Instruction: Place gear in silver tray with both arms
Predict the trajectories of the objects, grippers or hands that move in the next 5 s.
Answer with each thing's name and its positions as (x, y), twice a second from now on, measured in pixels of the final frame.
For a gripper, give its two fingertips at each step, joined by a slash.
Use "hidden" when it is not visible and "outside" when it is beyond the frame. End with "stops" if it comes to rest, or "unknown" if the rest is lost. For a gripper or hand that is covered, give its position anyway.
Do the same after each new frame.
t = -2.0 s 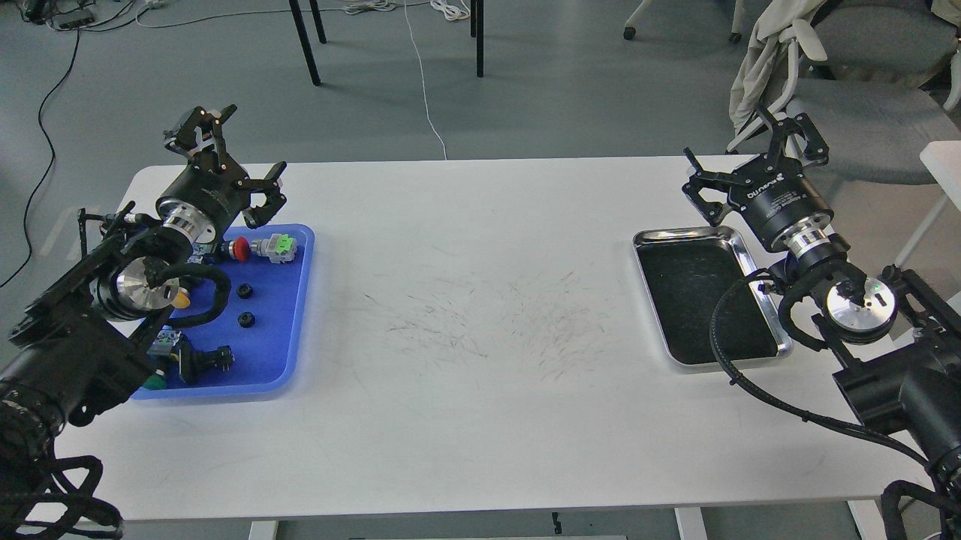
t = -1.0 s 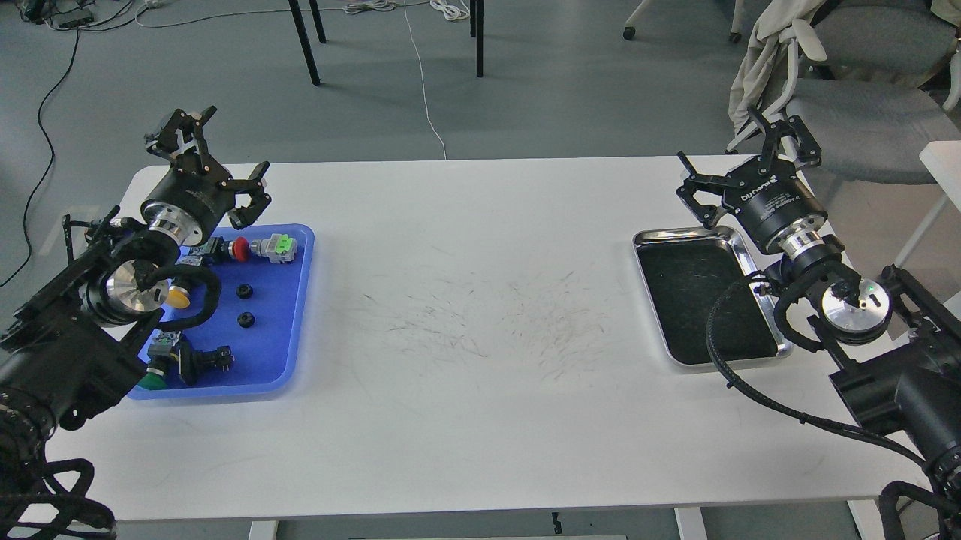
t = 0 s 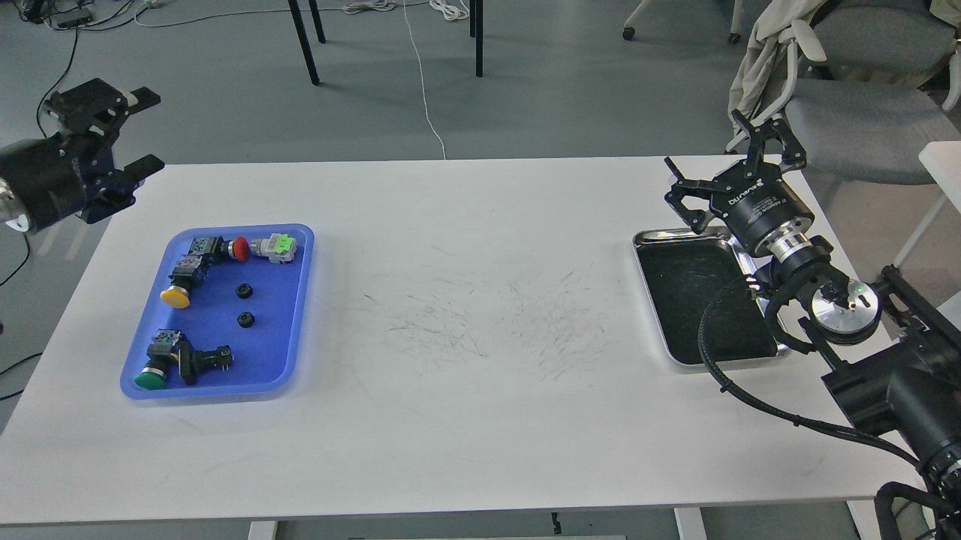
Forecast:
small black gear: (246, 320) (246, 320) (246, 320) (246, 320) (246, 320) (248, 320) (263, 301) (444, 231) (554, 292) (542, 338) (541, 338)
robot's left gripper: (152, 82)/(163, 146) (180, 264)/(129, 279) (237, 292)/(184, 270) (275, 318)/(227, 297) (271, 322)/(245, 311) (259, 319)/(253, 316) (267, 286)/(262, 284) (467, 219)/(462, 215) (563, 275)/(558, 271) (553, 321)/(548, 317) (562, 338)/(540, 321)
robot's right gripper: (733, 116)/(671, 158) (727, 107)/(666, 151) (730, 110)/(668, 154) (734, 105)/(672, 149) (737, 105)/(674, 148) (738, 107)/(675, 150) (742, 104)/(678, 147) (757, 105)/(693, 149) (772, 109)/(706, 151) (764, 130)/(701, 171) (760, 134)/(698, 176)

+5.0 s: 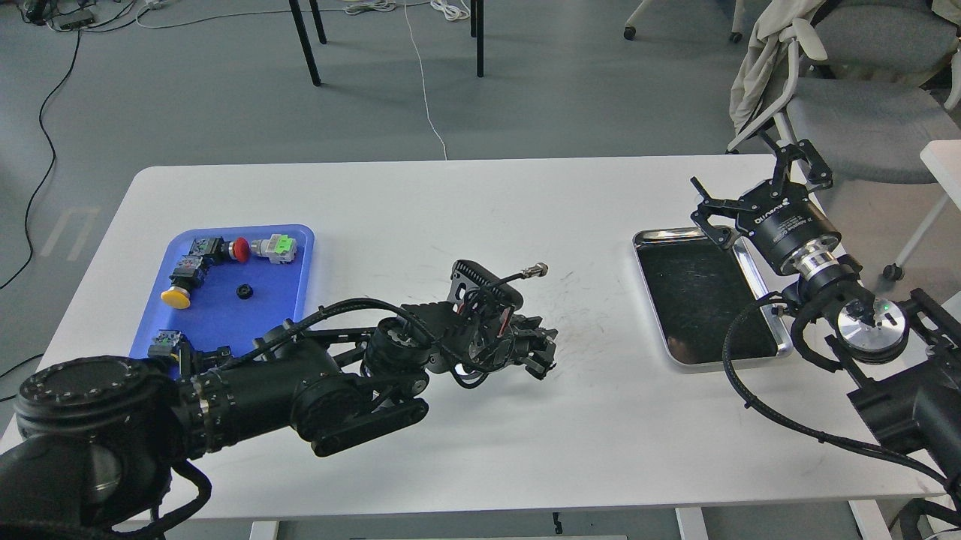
robot's left gripper: (563, 338)/(540, 320) (584, 323)/(535, 295) (492, 109)/(452, 142) (286, 60)/(304, 122) (206, 95)/(249, 152) (206, 99)/(249, 155) (207, 111)/(249, 166) (204, 110)/(247, 164) (201, 109)/(245, 163) stops
robot's right gripper: (760, 135)/(698, 176) (760, 129)/(698, 171) (748, 91)/(689, 145) (602, 83)/(611, 153) (526, 251)/(583, 258) (512, 332)/(568, 319) (536, 334)/(589, 323) (525, 325)/(578, 318) (531, 333)/(581, 328) (532, 330)/(569, 327) (543, 338)/(561, 336)

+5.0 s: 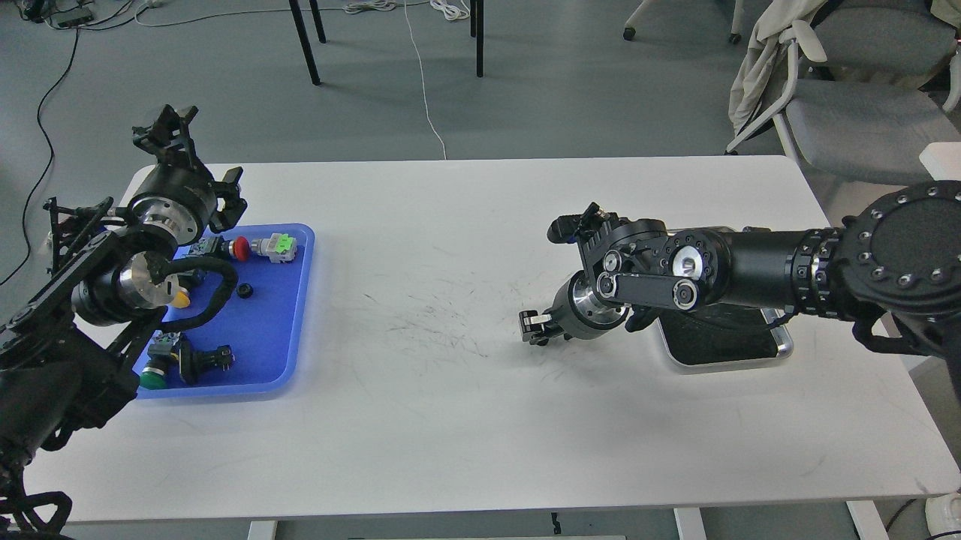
small black gear: (541, 337) (541, 337) hidden hidden hidden (704, 277) stops
robot's left gripper: (197, 105)/(241, 159) (197, 105)/(242, 160) (199, 106)/(244, 161) (204, 106)/(248, 160) (216, 111)/(259, 165) (210, 110)/(252, 164) (208, 110)/(251, 164) (198, 101)/(240, 157) (144, 59)/(177, 128) (201, 162)/(152, 182) (284, 266)/(231, 257)
robot's right gripper: (543, 338)/(560, 337) (553, 341)/(554, 341) (492, 231)/(493, 231) (666, 138)/(667, 138) (714, 238)/(715, 238) (715, 277)/(719, 278) (687, 264)/(740, 273) (681, 172)/(727, 197) (760, 41)/(734, 109) (835, 96)/(771, 147) (821, 116)/(757, 164)

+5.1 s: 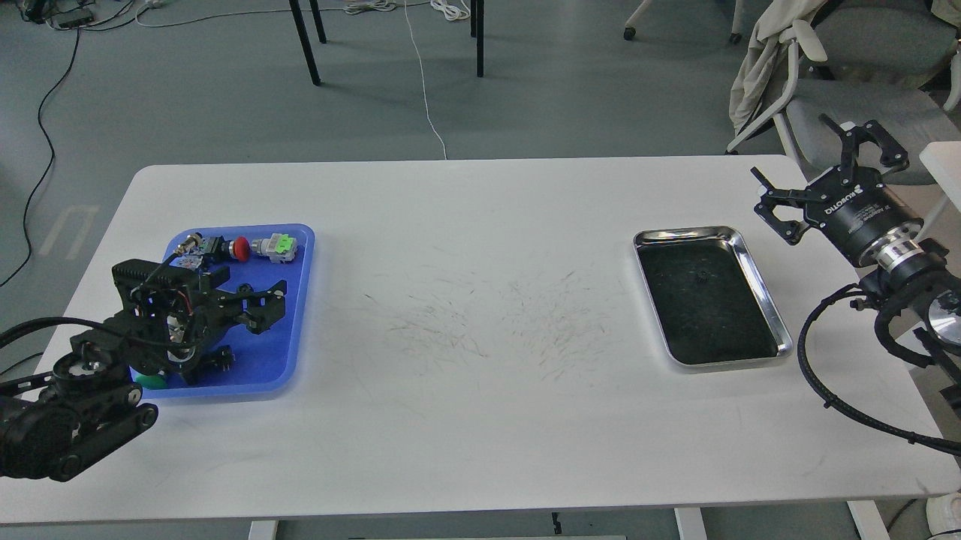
small black gear: (245, 291) (245, 291) (245, 291) (243, 279) (252, 180) (370, 218) (492, 278) (538, 307) (536, 331) (532, 349) (532, 349)
robot's left gripper: (289, 278)/(238, 267) (284, 281)/(236, 273) (271, 284)/(243, 280) (264, 284)/(259, 283) (257, 181)/(252, 179) (493, 183)/(488, 181) (579, 282)/(574, 280) (552, 296)/(547, 294) (545, 347)/(537, 343) (567, 363)/(516, 338) (576, 253)/(520, 242)
robot's right gripper: (822, 121)/(759, 168) (828, 128)/(764, 174) (825, 131)/(762, 177) (827, 130)/(764, 176) (831, 126)/(767, 173) (842, 131)/(778, 177) (856, 140)/(791, 185) (855, 138)/(790, 183) (850, 136)/(786, 182) (850, 134)/(786, 180) (851, 114)/(785, 162)

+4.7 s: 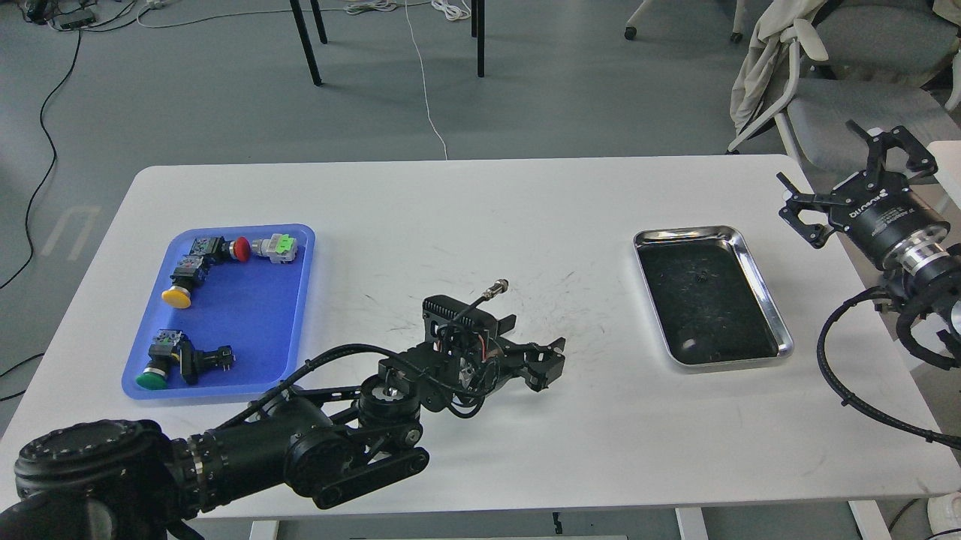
small black gear: (532, 349) (532, 349) (532, 349) (532, 349) (532, 349) (532, 349) (532, 349) (532, 349) (532, 349) (534, 346) (527, 314)
robot's left gripper: (569, 350)/(518, 326) (552, 124)/(497, 142) outside/(247, 49) (138, 24)/(170, 93) (106, 14)/(154, 83) (89, 5)/(140, 76) (94, 18)/(145, 86) (97, 21)/(148, 90) stops
robot's right gripper: (850, 128)/(785, 174) (837, 83)/(772, 136) (678, 65)/(660, 138) (495, 259)/(550, 272) (507, 311)/(562, 307) (511, 331)/(565, 331) (525, 339)/(567, 338) (522, 346)/(564, 343) (533, 350)/(563, 347) (549, 347)/(559, 346) (550, 327)/(551, 327)

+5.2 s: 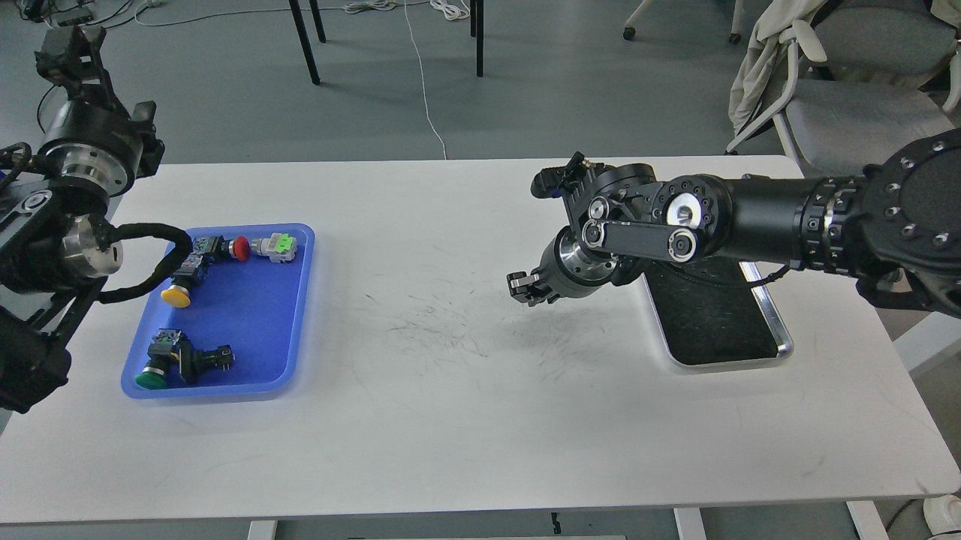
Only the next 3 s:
small black gear: (522, 297) hidden hidden hidden hidden (712, 276) (712, 276)
robot's left gripper: (100, 24)/(152, 92) (105, 24)/(155, 92) (108, 22)/(159, 89) (103, 21)/(154, 89) (106, 23)/(157, 91) (96, 12)/(147, 81) (210, 22)/(256, 84)
robot's right gripper: (544, 303)/(545, 303) (599, 198)/(600, 198) (767, 253)/(768, 253) (723, 300)/(730, 301) (690, 309)/(746, 318) (679, 123)/(718, 164) outside/(744, 49)

